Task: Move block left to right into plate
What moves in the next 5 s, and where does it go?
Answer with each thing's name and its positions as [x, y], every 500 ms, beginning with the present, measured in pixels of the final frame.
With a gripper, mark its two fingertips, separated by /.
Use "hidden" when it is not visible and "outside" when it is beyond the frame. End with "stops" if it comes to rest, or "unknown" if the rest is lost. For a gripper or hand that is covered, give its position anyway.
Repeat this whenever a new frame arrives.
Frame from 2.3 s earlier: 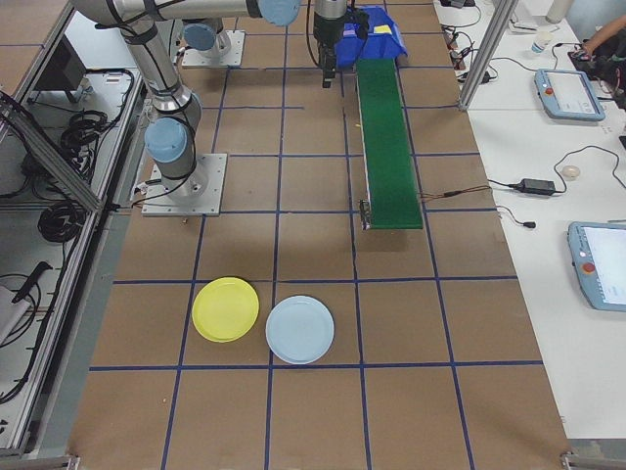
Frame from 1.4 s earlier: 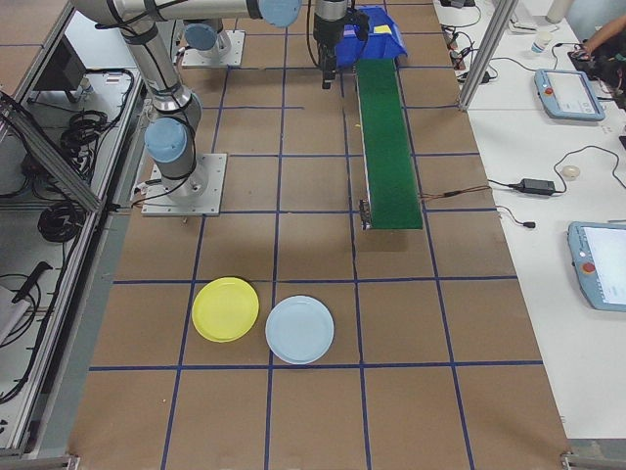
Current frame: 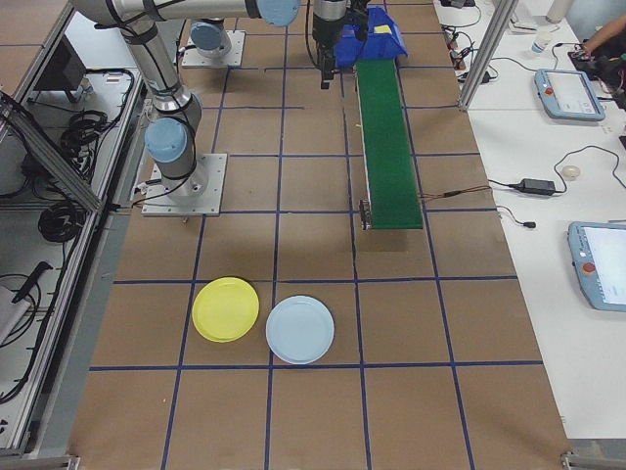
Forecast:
robot's left gripper: [357, 24]/[361, 36] [352, 40]/[355, 47] [352, 38]/[354, 43] [361, 16]/[363, 21] [369, 17]/[371, 21] [376, 48]/[377, 54] [377, 53]/[380, 65] [378, 40]/[380, 51] [381, 11]/[384, 23] [383, 10]/[388, 22] [383, 21]/[386, 32]
robot's right gripper: [321, 68]/[325, 88] [321, 69]/[324, 88] [321, 68]/[324, 88] [321, 67]/[325, 87] [321, 67]/[325, 87] [321, 68]/[325, 88] [324, 69]/[328, 88] [346, 73]/[350, 94] [373, 81]/[375, 104] [384, 88]/[383, 112] [381, 93]/[379, 116]

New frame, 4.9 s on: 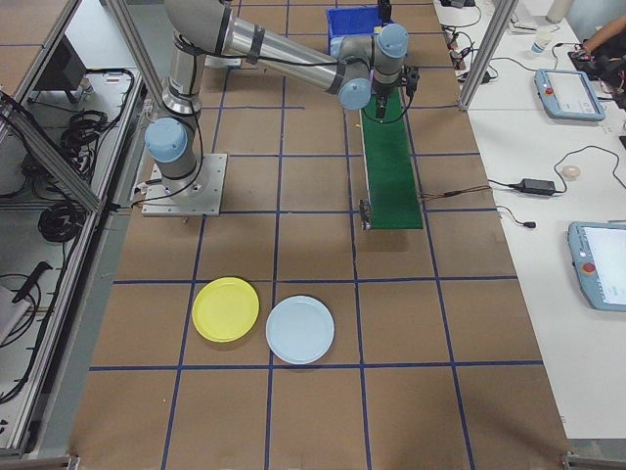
purple block: hidden hidden hidden [382, 102] [382, 108] [383, 113] [387, 123] [392, 133] [395, 146] [348, 229] [300, 311]
yellow block: hidden hidden hidden [380, 27] [377, 29] [373, 31] hidden hidden hidden hidden [379, 75]
robot's left gripper: [383, 20]/[386, 31] [383, 31]/[385, 40] [383, 37]/[385, 41] [381, 19]/[382, 23] [370, 8]/[371, 13] [370, 27]/[371, 32] [376, 49]/[377, 54] [377, 53]/[380, 66] [378, 45]/[381, 58] [363, 6]/[365, 20] outside
robot's right gripper: [381, 93]/[379, 116] [381, 93]/[378, 116] [381, 94]/[378, 117] [381, 93]/[378, 117] [381, 95]/[379, 118] [381, 97]/[378, 120] [379, 102]/[377, 121] [378, 129]/[380, 136] [382, 155]/[387, 162] [314, 240]/[320, 251] [275, 307]/[288, 337]

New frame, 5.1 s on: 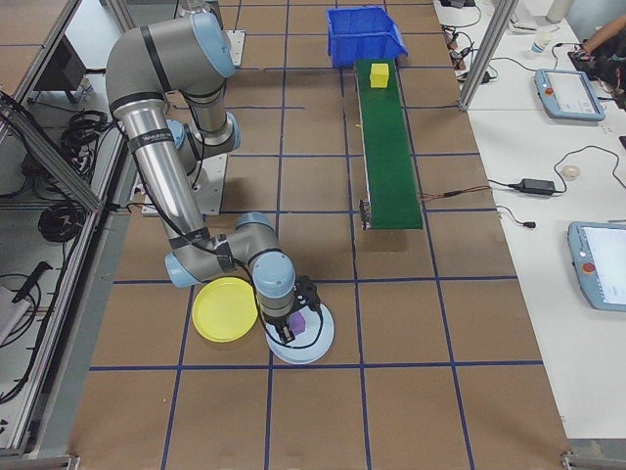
yellow block: [379, 75] [380, 81] [380, 84] hidden hidden hidden [385, 112] [386, 118] [387, 124] [390, 140] [353, 187]
robot's right gripper: [275, 313]/[288, 343] [283, 308]/[294, 339] [323, 237]/[332, 264] [362, 163]/[368, 187] [368, 105]/[367, 128] [371, 100]/[368, 122] [380, 98]/[378, 121] [383, 101]/[382, 124] [378, 119]/[378, 128] [384, 136]/[386, 141] [338, 191]/[341, 198]

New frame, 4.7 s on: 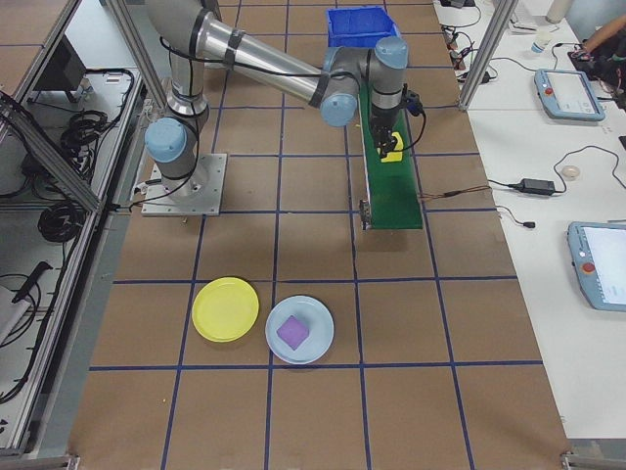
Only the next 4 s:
yellow block: [391, 147] [334, 208] [287, 253] [259, 270] [230, 288] [219, 295] stops
robot's right gripper: [379, 148]/[382, 153] [313, 217]/[316, 224] [233, 275]/[234, 294] [211, 282]/[214, 314] [230, 282]/[233, 314] [312, 233]/[324, 258] [362, 137]/[373, 157] [349, 73]/[353, 92] [338, 61]/[340, 81]

